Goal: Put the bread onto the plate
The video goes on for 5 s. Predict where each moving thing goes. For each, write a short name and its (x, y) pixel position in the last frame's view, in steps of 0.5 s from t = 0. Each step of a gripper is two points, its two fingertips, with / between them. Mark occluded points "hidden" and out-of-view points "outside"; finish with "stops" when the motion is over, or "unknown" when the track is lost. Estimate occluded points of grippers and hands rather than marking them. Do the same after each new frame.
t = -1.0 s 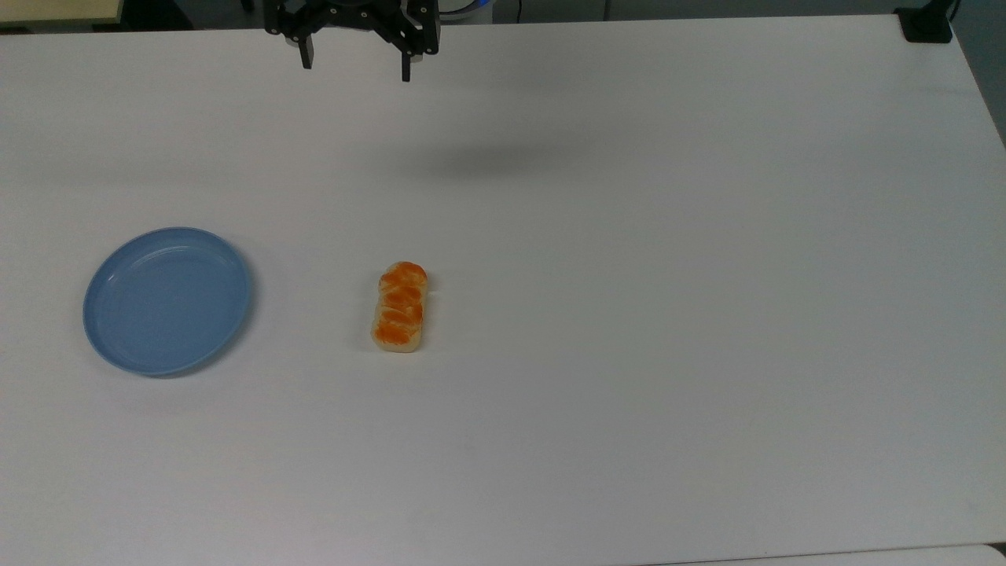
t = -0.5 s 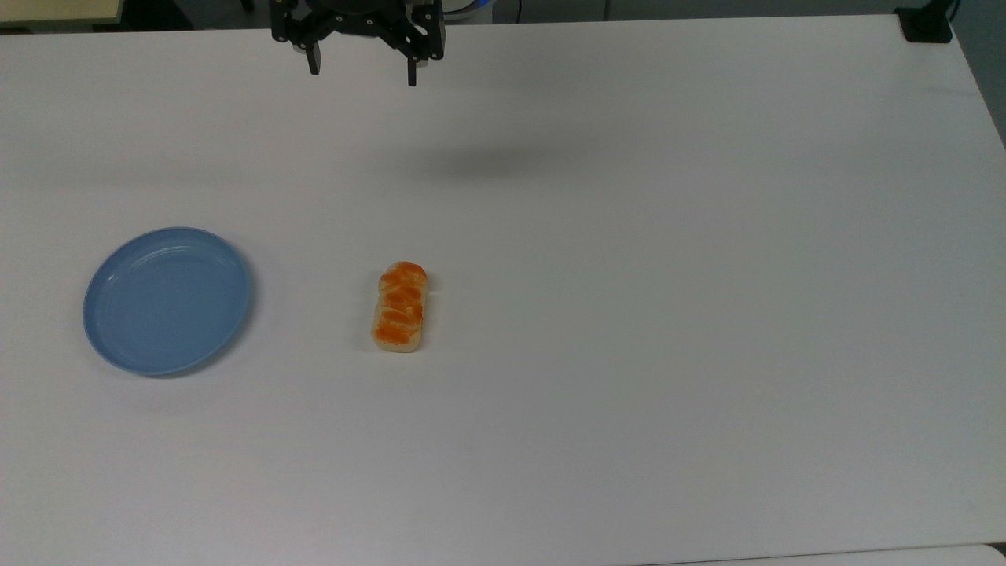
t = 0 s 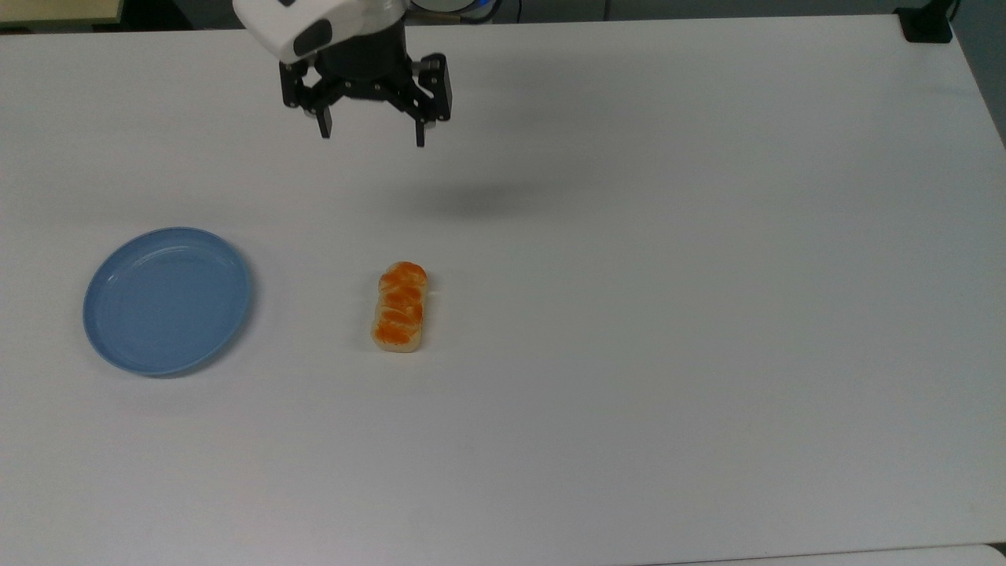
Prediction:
golden bread roll: (401, 307) (401, 307) (401, 307) (401, 307) (354, 303) (254, 286) (181, 289) (181, 301) stops
gripper: (330, 129)/(415, 136) (340, 235)/(416, 244) (351, 280)/(420, 295) (369, 306)/(427, 321) (364, 315)/(383, 320) (227, 282)/(250, 285) (166, 294)/(198, 295) (143, 302)/(209, 305) (147, 300)/(227, 309) (260, 135)/(349, 142) (305, 58)/(395, 63)

